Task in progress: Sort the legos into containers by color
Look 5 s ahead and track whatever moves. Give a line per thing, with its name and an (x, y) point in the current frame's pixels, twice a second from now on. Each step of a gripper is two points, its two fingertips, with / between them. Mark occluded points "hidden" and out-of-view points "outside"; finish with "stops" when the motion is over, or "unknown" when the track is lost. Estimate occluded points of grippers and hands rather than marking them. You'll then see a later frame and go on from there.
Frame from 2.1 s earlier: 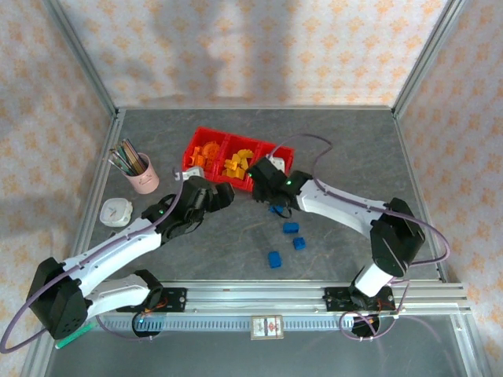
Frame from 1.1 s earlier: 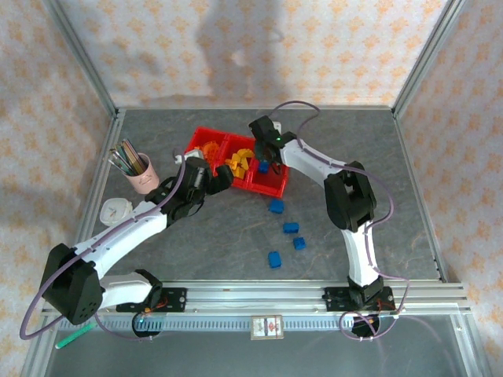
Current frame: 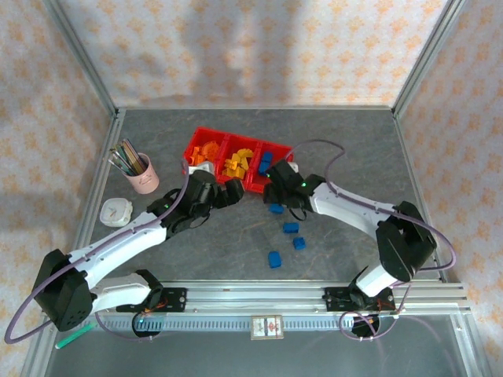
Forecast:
blue lego brick: (277, 207) (277, 207) (277, 203) (276, 188) (276, 173) (276, 163) hidden hidden (277, 161) stops
robot's left gripper: (213, 193)/(238, 185) (213, 200)/(237, 191) (212, 198)/(236, 189) (212, 198)/(236, 189) (208, 189)/(233, 179) (207, 181)/(232, 171) (209, 178)/(234, 169) (211, 177)/(236, 168) (223, 201)/(248, 194) (223, 209)/(248, 200) (221, 208)/(246, 199)
robot's right gripper: (270, 194)/(289, 195) (267, 204)/(288, 207) (268, 199)/(284, 201) (271, 199)/(282, 200) (267, 180)/(277, 181) (272, 152)/(281, 153) (271, 143)/(286, 144) (268, 148)/(287, 149) (285, 201)/(306, 203) (282, 221)/(304, 223) (282, 225)/(300, 225)

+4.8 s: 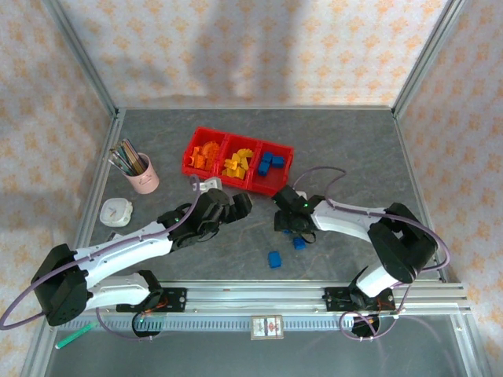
blue lego brick: (291, 228) (291, 228) hidden hidden (274, 169) (276, 169) hidden (276, 169) stops
robot's left gripper: (222, 208)/(246, 200) (221, 208)/(246, 199) (216, 199)/(241, 190) (206, 182)/(231, 173) (207, 183)/(232, 174) (208, 181)/(233, 171) (213, 190)/(238, 182) (223, 210)/(247, 203) (223, 211)/(247, 203) (222, 211)/(247, 203) (225, 200)/(250, 193)
robot's right gripper: (281, 224)/(301, 225) (283, 223)/(296, 223) (271, 194)/(284, 194) (272, 160)/(284, 161) (269, 160)/(284, 160) (267, 155)/(283, 155) (277, 182)/(296, 182) (288, 225)/(309, 225) (293, 240)/(311, 241) (296, 240)/(306, 241) (285, 208)/(294, 209)

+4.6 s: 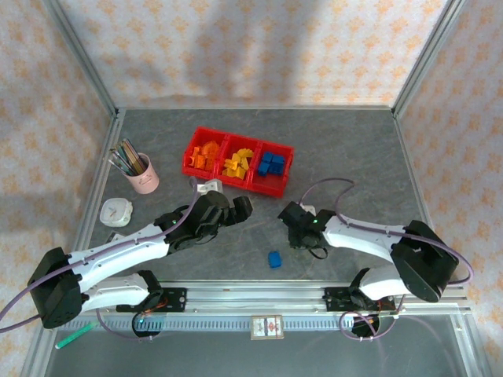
blue lego brick: (274, 259) (274, 259) (274, 259) (274, 259) (274, 259) (274, 259) (274, 259) (274, 259) (273, 259) (270, 213) (269, 173)
robot's left gripper: (222, 211)/(247, 203) (223, 195)/(248, 188) (211, 185)/(236, 176) (212, 184)/(237, 176) (214, 184)/(239, 176) (222, 203)/(247, 196) (219, 214)/(243, 206) (214, 217)/(238, 208) (213, 217)/(237, 208) (210, 209)/(234, 200) (208, 188)/(233, 179)
robot's right gripper: (296, 239)/(305, 240) (283, 194)/(292, 195) (274, 157)/(282, 157) (268, 147)/(281, 148) (268, 158)/(284, 158) (271, 213)/(290, 212) (268, 242)/(289, 242) (265, 253)/(282, 252) (267, 251)/(276, 251) (267, 212)/(276, 212) (267, 159)/(276, 160)

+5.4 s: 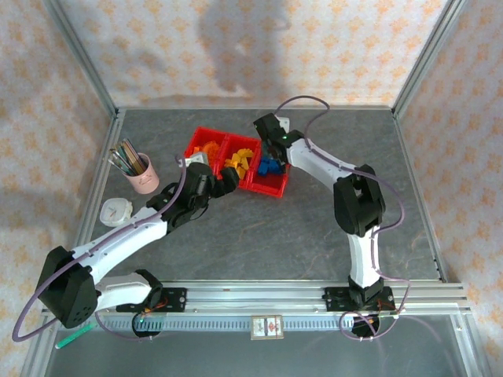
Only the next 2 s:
blue lego brick: (272, 163) (263, 179) stops
robot's left gripper: (208, 182)/(233, 173) (200, 178)/(224, 167) (138, 181)/(164, 165) (138, 188)/(165, 179) (139, 177)/(166, 170)
robot's right gripper: (270, 148)/(282, 149) (274, 141)/(295, 144) (343, 163)/(369, 176) (356, 176)/(380, 190) (343, 173)/(369, 180)

